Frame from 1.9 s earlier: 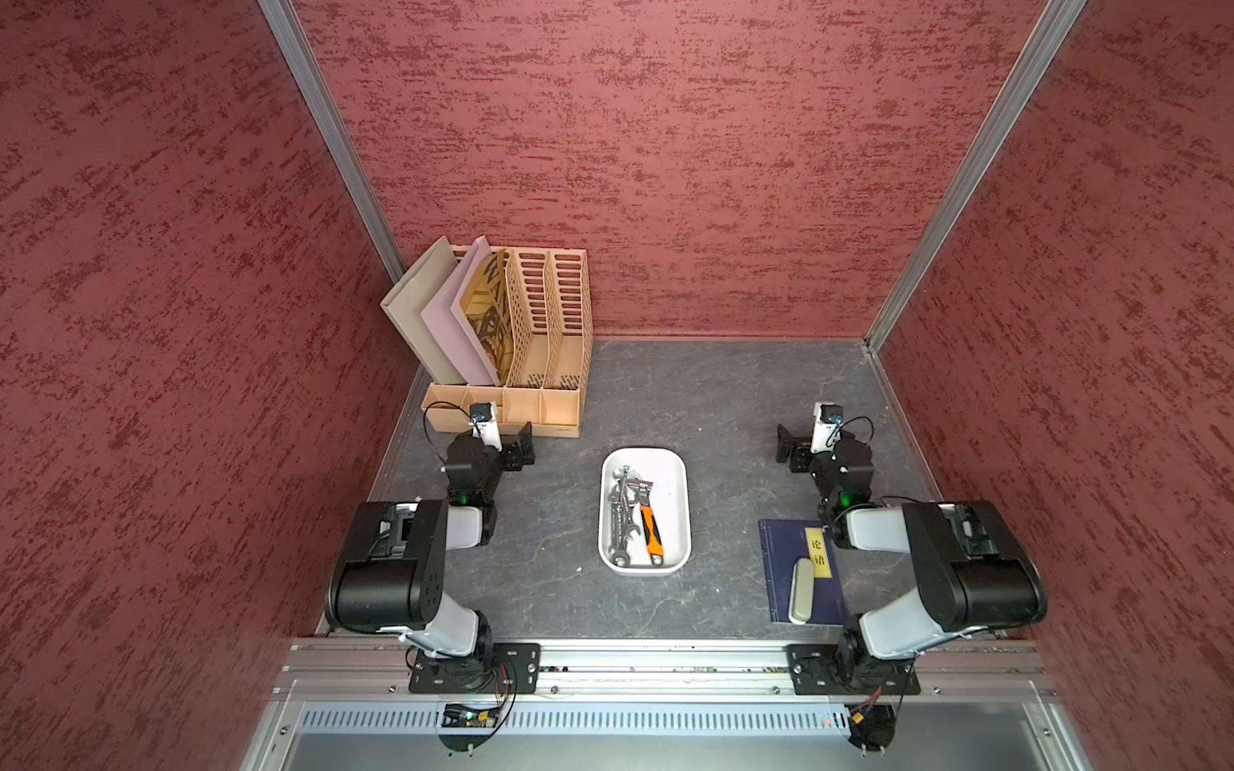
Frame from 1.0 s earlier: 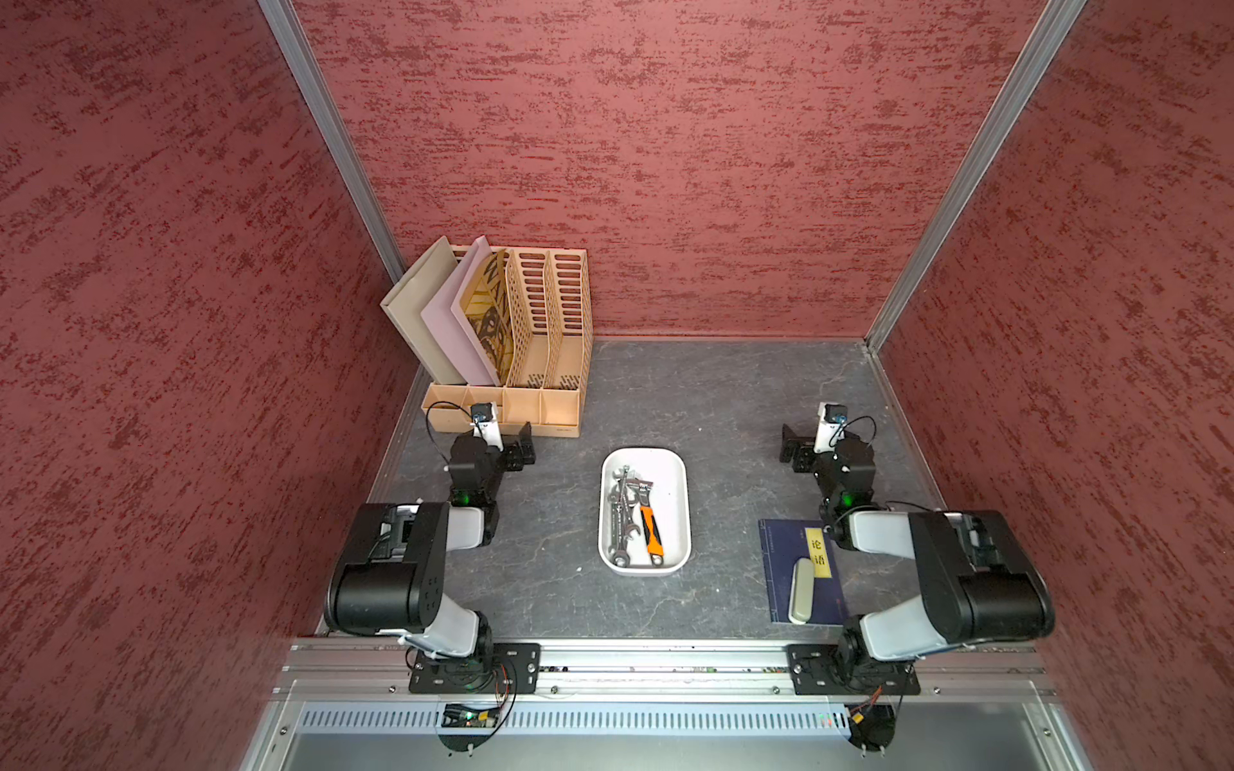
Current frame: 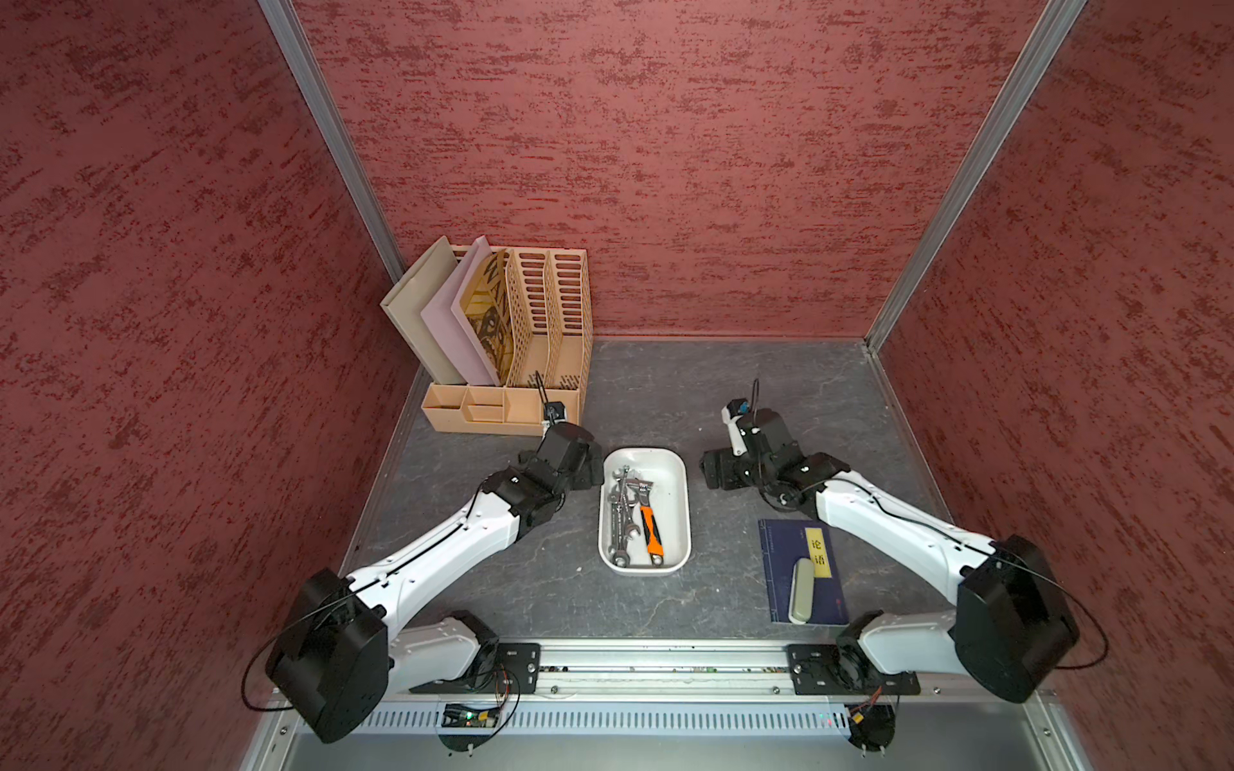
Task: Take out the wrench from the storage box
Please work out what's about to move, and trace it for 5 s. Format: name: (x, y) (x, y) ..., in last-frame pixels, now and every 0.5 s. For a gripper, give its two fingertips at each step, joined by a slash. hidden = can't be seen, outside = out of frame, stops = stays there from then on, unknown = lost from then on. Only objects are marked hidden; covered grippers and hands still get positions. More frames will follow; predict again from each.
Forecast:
white storage box: (644, 511) (644, 510) (647, 500) (653, 467) (658, 441) (661, 426) stops
orange-handled adjustable wrench: (648, 522) (648, 522) (651, 513) (656, 477) (661, 450) (663, 434) stops
small steel wrench: (630, 513) (631, 512) (634, 504) (641, 471) (645, 445) (648, 430) stops
medium steel wrench: (627, 507) (627, 507) (630, 498) (637, 467) (643, 441) (646, 426) stops
short steel wrench: (621, 526) (621, 526) (625, 517) (633, 482) (639, 456) (642, 439) stops
long steel wrench: (615, 524) (615, 524) (619, 515) (630, 480) (635, 452) (638, 436) stops
medium steel wrench: (623, 534) (623, 534) (626, 524) (634, 486) (640, 458) (644, 441) stops
robot's left gripper: (545, 458)/(595, 455) (581, 538)/(625, 533) (608, 521)/(647, 512) (620, 473)/(656, 457) (630, 437)/(664, 422) (626, 435)/(660, 418) (599, 414)/(636, 398) (588, 430)/(626, 416) (589, 430)/(626, 417) (617, 440)/(635, 435) (625, 450)/(629, 449)
robot's right gripper: (700, 465)/(738, 458) (662, 538)/(691, 528) (655, 530)/(683, 521) (661, 479)/(688, 476) (668, 448)/(695, 446) (666, 438)/(695, 435) (667, 400)/(699, 393) (658, 425)/(678, 419) stops

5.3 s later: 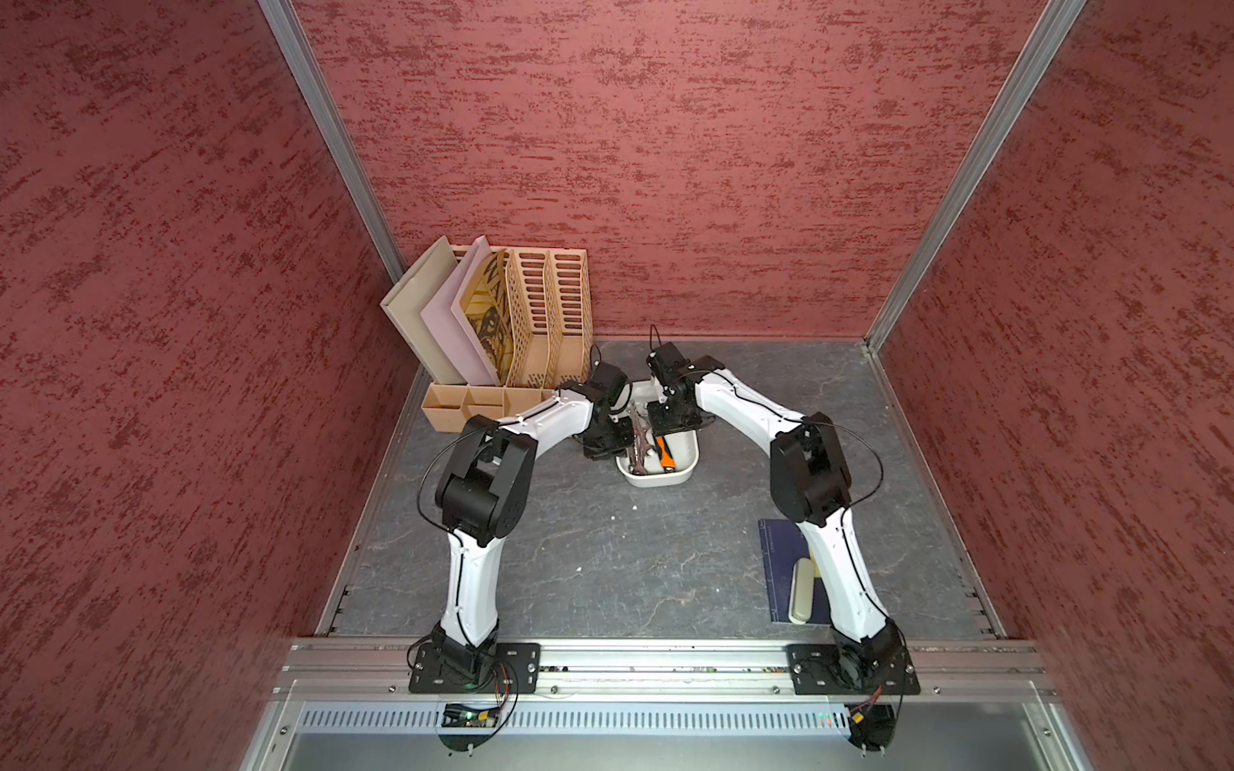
orange-handled adjustable wrench: (659, 441) (661, 454) (661, 457) (661, 457) (661, 457) (667, 441) (696, 431) (720, 449) (717, 458) stops
robot's left gripper: (623, 456)/(626, 455) (621, 468)/(628, 467) (612, 458)/(628, 455) (598, 447)/(618, 443) (585, 444)/(616, 437) (579, 442)/(615, 434) stops
robot's right gripper: (656, 431)/(674, 427) (651, 448)/(668, 444) (651, 450)/(666, 447) (653, 451)/(666, 449) (654, 454)/(665, 452) (653, 433)/(665, 431) (700, 410)/(712, 410) (710, 446)/(720, 445) (711, 456)/(722, 455) (710, 455)/(726, 455) (693, 417)/(708, 417)

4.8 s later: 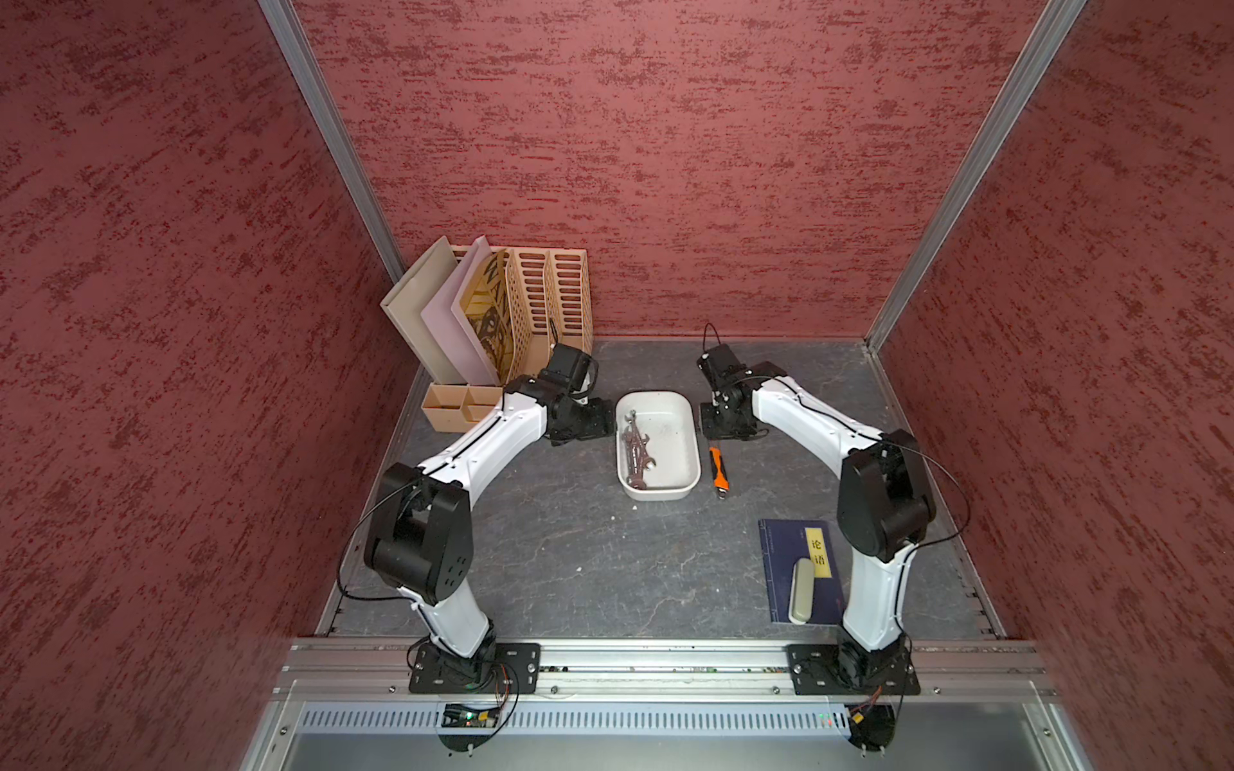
small steel wrench: (646, 449) (646, 449) (646, 449) (646, 449) (646, 449) (644, 446) (644, 440) (646, 430) (697, 439) (737, 460) (735, 462)
robot's left gripper: (578, 434)/(615, 427) (573, 436)/(610, 428) (573, 437)/(609, 429) (573, 437)/(609, 429) (573, 437)/(610, 429) (575, 437)/(611, 429) (575, 437)/(611, 429) (574, 437)/(615, 428) (588, 428)/(632, 423) (605, 422)/(649, 419) (608, 422)/(651, 418)
robot's right gripper: (709, 434)/(725, 433) (633, 417)/(645, 416) (630, 426)/(642, 425) (630, 428)/(641, 427) (634, 427)/(639, 427) (635, 427)/(639, 426) (636, 426)/(638, 426) (641, 414)/(642, 414) (712, 427)/(714, 427) (729, 463)/(731, 463) (731, 461)/(734, 461)

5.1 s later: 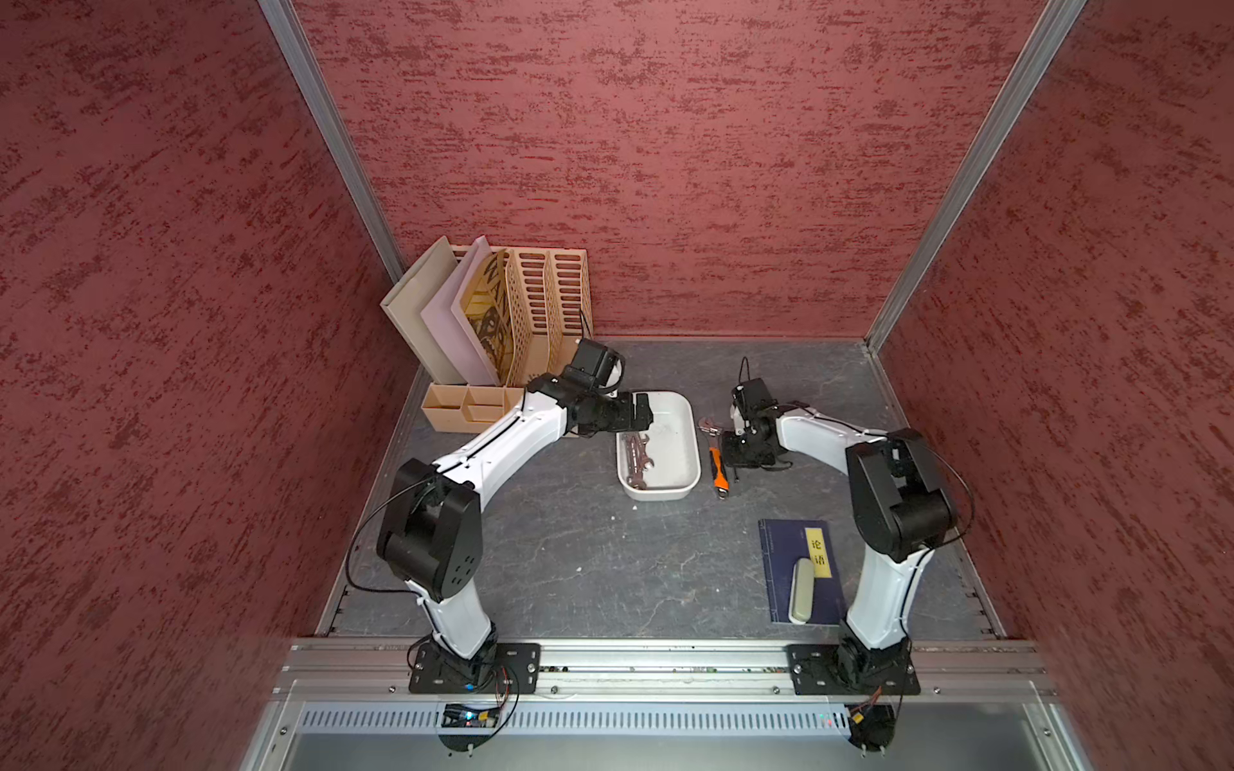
medium steel wrench: (642, 443) (642, 443) (642, 443) (642, 443) (642, 443) (643, 443) (644, 441) (643, 442) (643, 443) (656, 433) (701, 439)
robot's left gripper: (608, 422)/(651, 418) (599, 424)/(642, 417) (581, 431)/(624, 422) (578, 433)/(621, 424) (578, 434)/(621, 425) (578, 434)/(621, 425) (578, 434)/(621, 425) (578, 434)/(621, 425) (579, 434)/(622, 424) (580, 432)/(623, 423) (593, 421)/(637, 415)
robot's right gripper: (730, 461)/(736, 461) (735, 462)/(745, 462) (662, 425)/(672, 424) (633, 436)/(643, 434) (632, 432)/(643, 430) (630, 427)/(641, 426) (634, 427)/(639, 426) (635, 425)/(640, 425) (636, 426)/(637, 426) (639, 406)/(641, 406) (723, 412)/(725, 412)

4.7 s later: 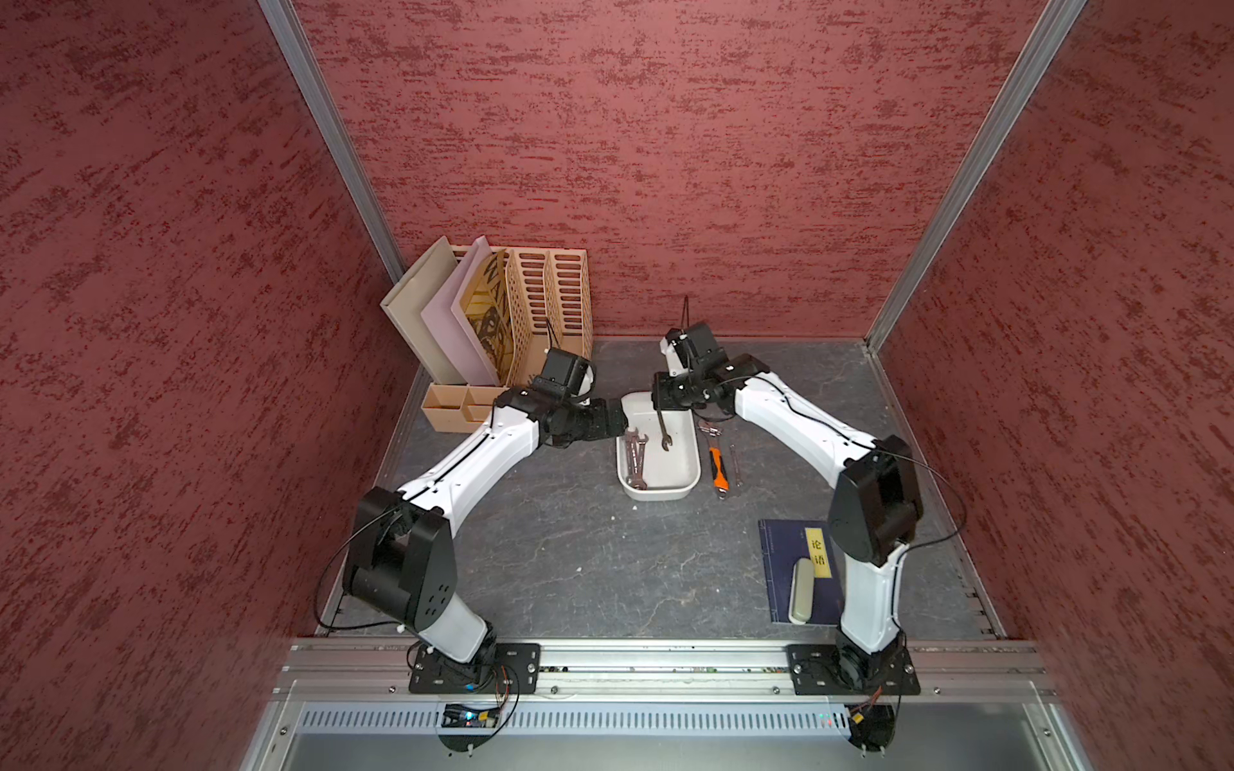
medium steel wrench: (663, 426) (727, 448) (752, 461) (755, 463) (764, 463) (764, 465) (764, 465) (764, 465) hidden hidden hidden
robot's right gripper: (656, 396)/(658, 396) (741, 432)/(743, 433) (744, 443)/(746, 443) (749, 443)/(750, 443) (754, 446)/(760, 446) (755, 446)/(765, 447) (668, 412)/(679, 412) (638, 451)/(656, 449) (627, 455)/(649, 452) (632, 456)/(650, 453) (640, 455)/(647, 453)

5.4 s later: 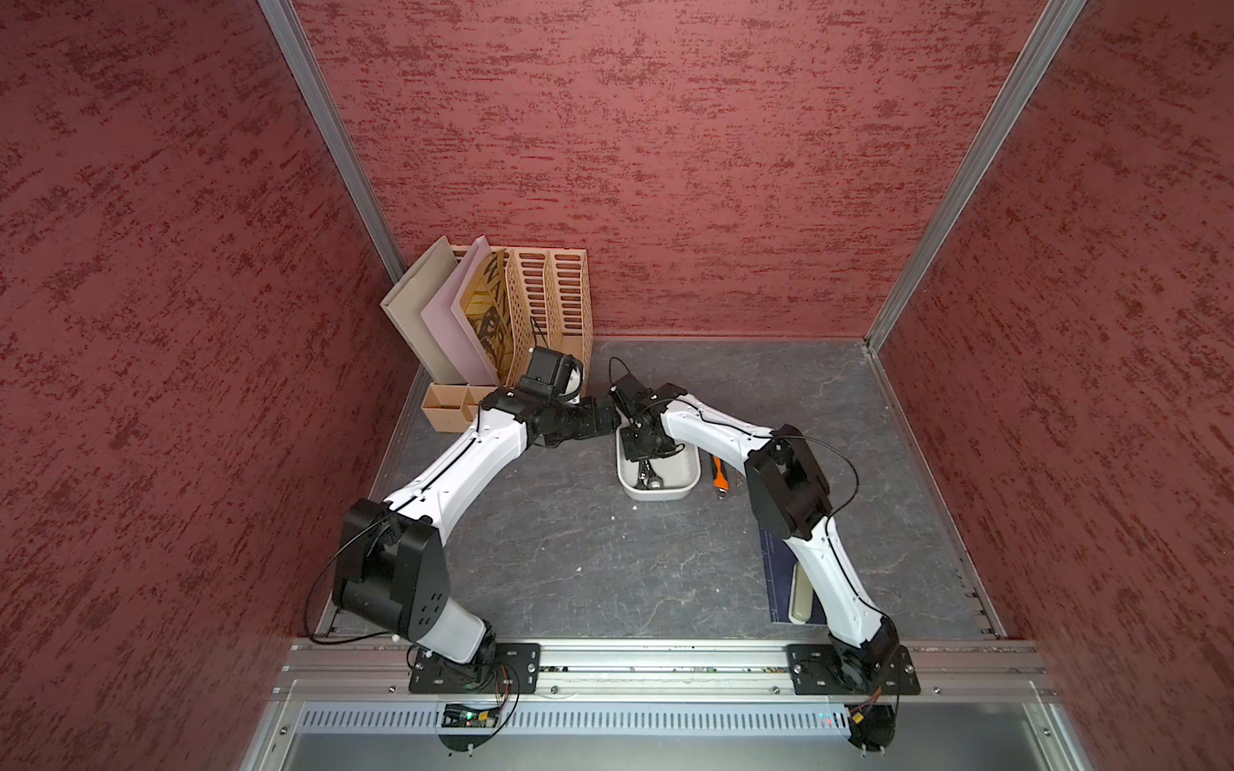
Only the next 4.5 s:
short steel wrench: (646, 461) (647, 459) (650, 456) (655, 450) (657, 447) (657, 447) (658, 447) (659, 447) (659, 438) (700, 418)
robot's right gripper: (640, 454)/(647, 453) (642, 452)/(648, 451) (641, 437)/(646, 436) (646, 435)/(646, 435) (657, 415)/(658, 415) (656, 440)/(665, 438) (653, 444)/(663, 441) (658, 450)/(663, 449) (657, 441)/(662, 440) (684, 413)/(689, 412)

